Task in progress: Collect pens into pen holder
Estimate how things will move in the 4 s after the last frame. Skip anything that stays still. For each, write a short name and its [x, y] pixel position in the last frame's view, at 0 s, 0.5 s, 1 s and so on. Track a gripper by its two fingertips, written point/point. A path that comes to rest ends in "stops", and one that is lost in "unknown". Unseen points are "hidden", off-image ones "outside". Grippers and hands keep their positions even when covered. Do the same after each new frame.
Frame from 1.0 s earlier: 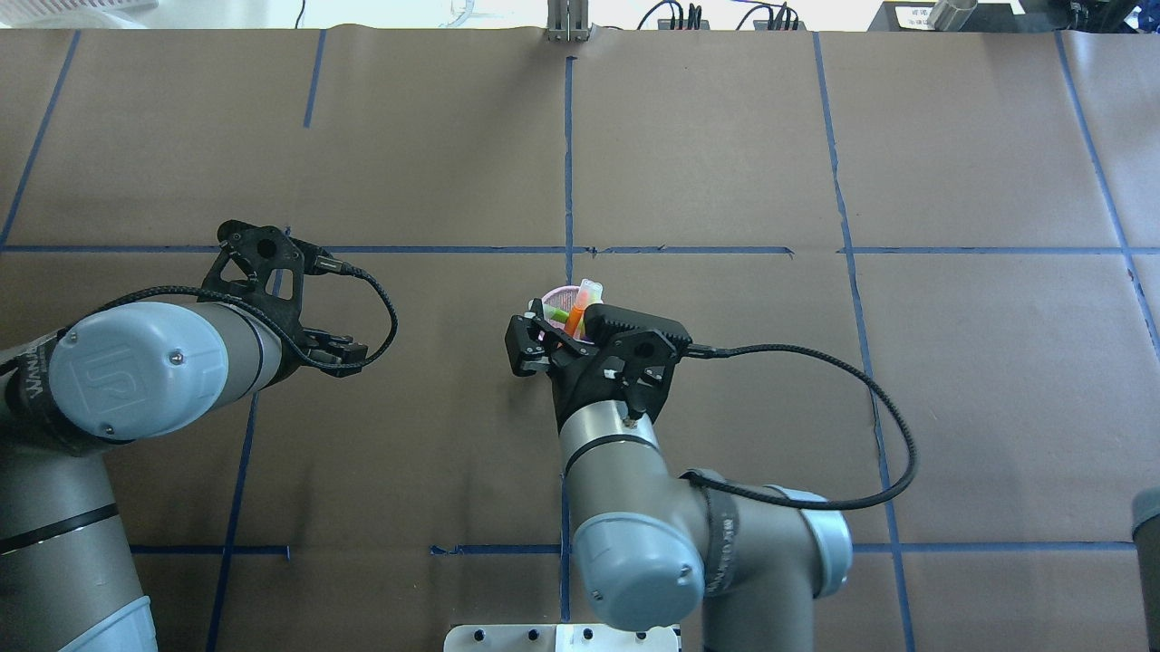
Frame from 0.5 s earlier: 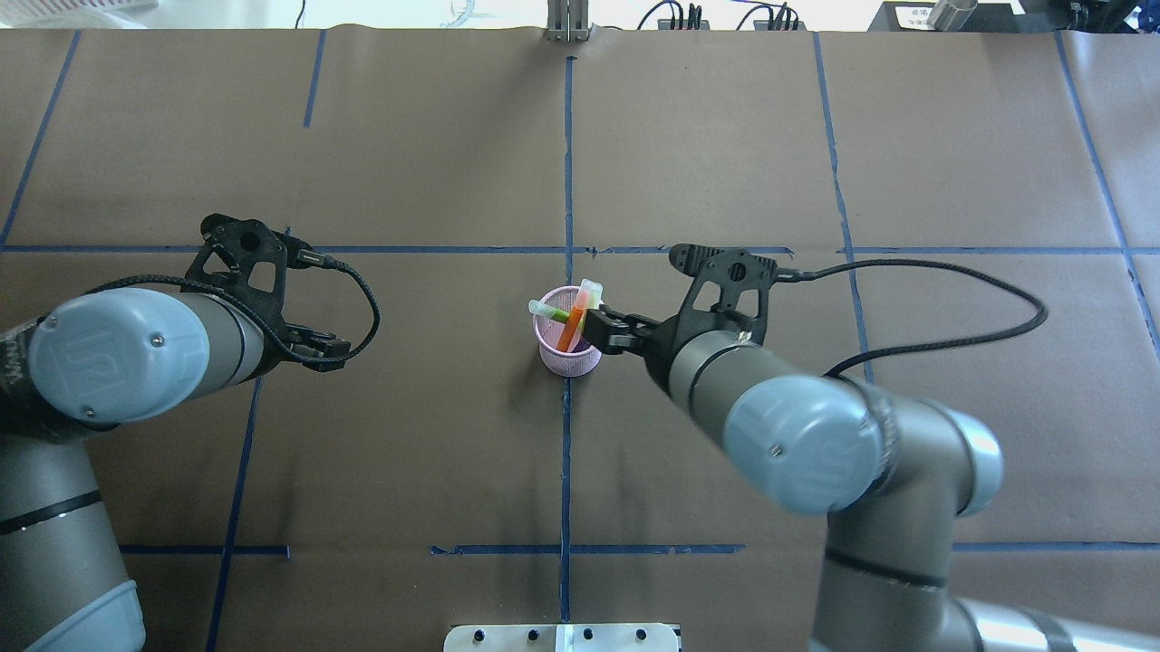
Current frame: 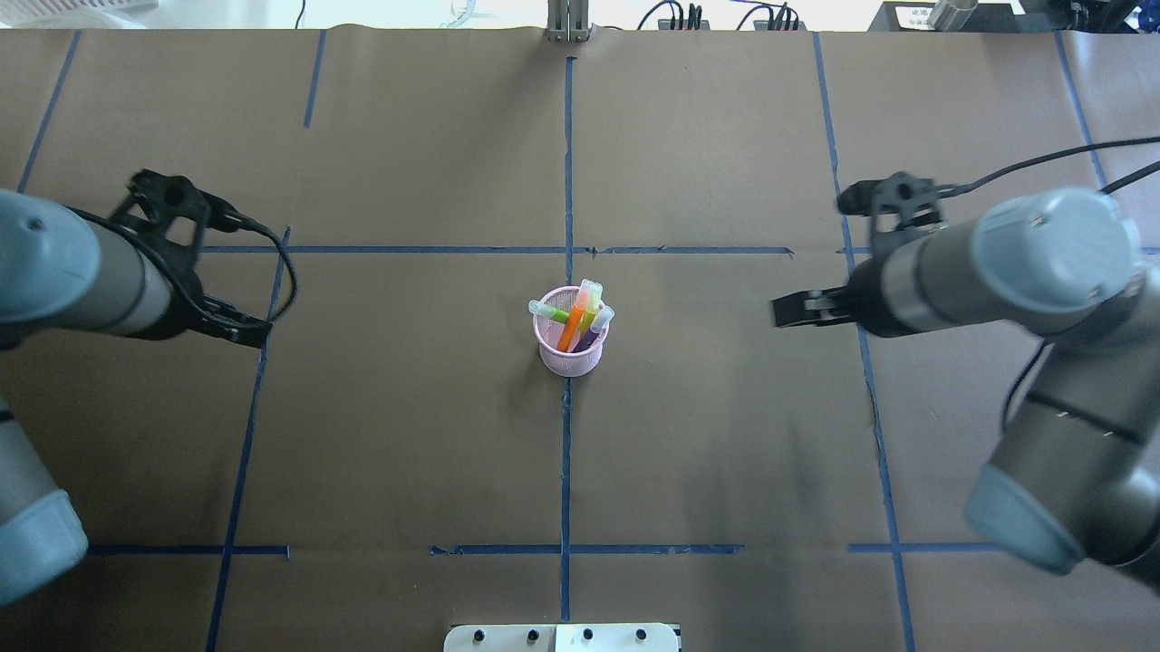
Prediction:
robot's left gripper: [174, 298]/[253, 329] [38, 258]/[115, 292] outside outside outside outside outside outside outside
robot's right gripper: [780, 319]/[852, 314] [994, 303]/[1059, 281] outside outside outside outside stops

